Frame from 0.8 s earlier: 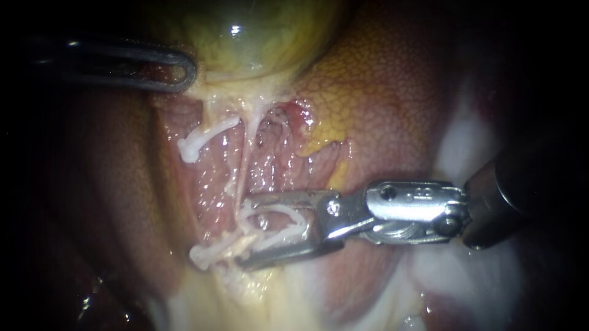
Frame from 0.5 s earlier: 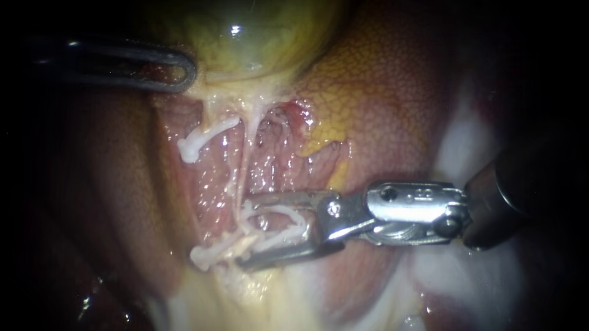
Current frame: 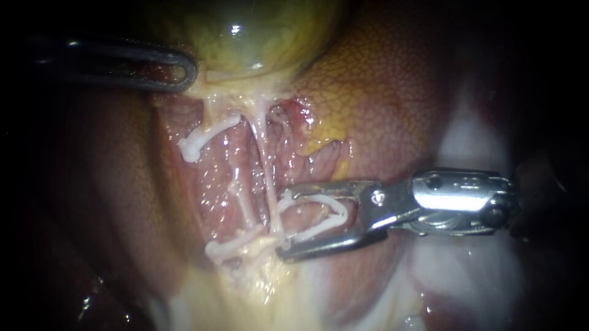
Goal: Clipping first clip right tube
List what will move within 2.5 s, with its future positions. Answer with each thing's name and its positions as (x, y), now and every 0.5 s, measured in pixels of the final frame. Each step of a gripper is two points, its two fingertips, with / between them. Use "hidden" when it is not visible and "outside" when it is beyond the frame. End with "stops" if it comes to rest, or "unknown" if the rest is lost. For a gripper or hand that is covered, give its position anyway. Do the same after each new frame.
white polymer clip: (314, 217) (306, 212) (292, 211) (276, 226) (272, 231) (268, 224)
right gripper: (281, 192)/(280, 255) (273, 188)/(273, 247) (254, 192)/(257, 247) (237, 210)/(255, 266) (231, 223)/(248, 268) (225, 228)/(235, 242)

